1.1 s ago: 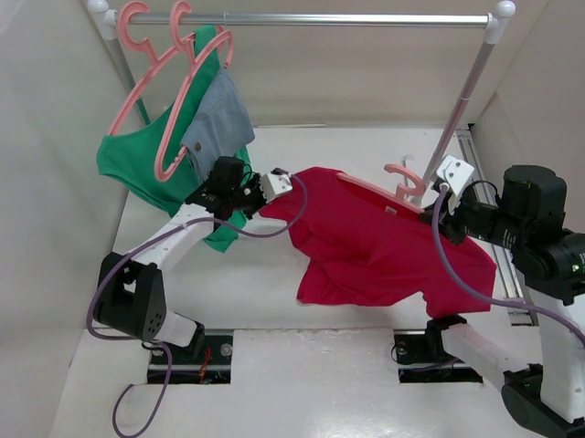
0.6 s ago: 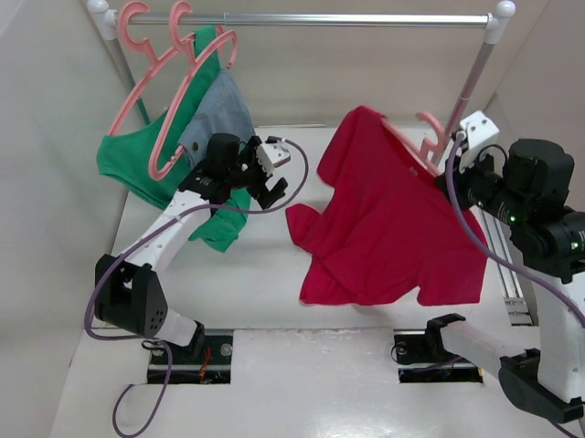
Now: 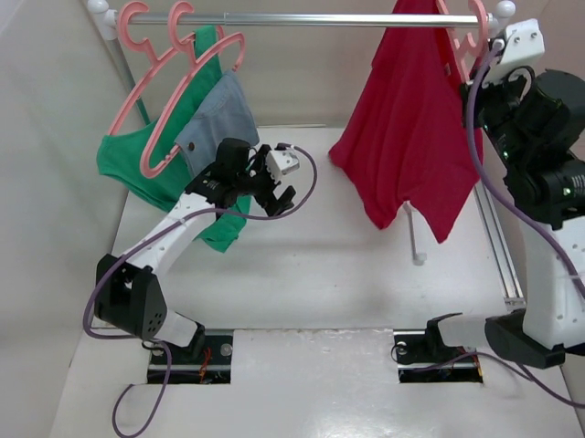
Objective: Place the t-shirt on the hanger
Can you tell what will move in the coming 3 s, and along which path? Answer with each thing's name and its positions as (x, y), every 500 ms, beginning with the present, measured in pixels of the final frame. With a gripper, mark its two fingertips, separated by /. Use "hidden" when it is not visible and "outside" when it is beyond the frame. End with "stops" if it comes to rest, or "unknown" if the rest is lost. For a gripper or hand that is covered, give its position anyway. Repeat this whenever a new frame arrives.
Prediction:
red t-shirt: (412, 123) (413, 108) (414, 123) (417, 146) stops
pink plastic hanger: (457, 53) (449, 40) (440, 51) (435, 66) stops
robot's left gripper: (278, 176)/(294, 205) (275, 181)/(291, 210) (275, 183)/(291, 213) (276, 189)/(291, 218) (264, 215)/(281, 241) (250, 234)/(271, 257) (246, 231)/(270, 251)
robot's right gripper: (466, 82)/(468, 81) (445, 76)/(446, 75) (430, 89)/(468, 82) (463, 99)/(522, 80) (343, 223)/(364, 197) (361, 247)/(388, 235) (366, 242)/(394, 233)

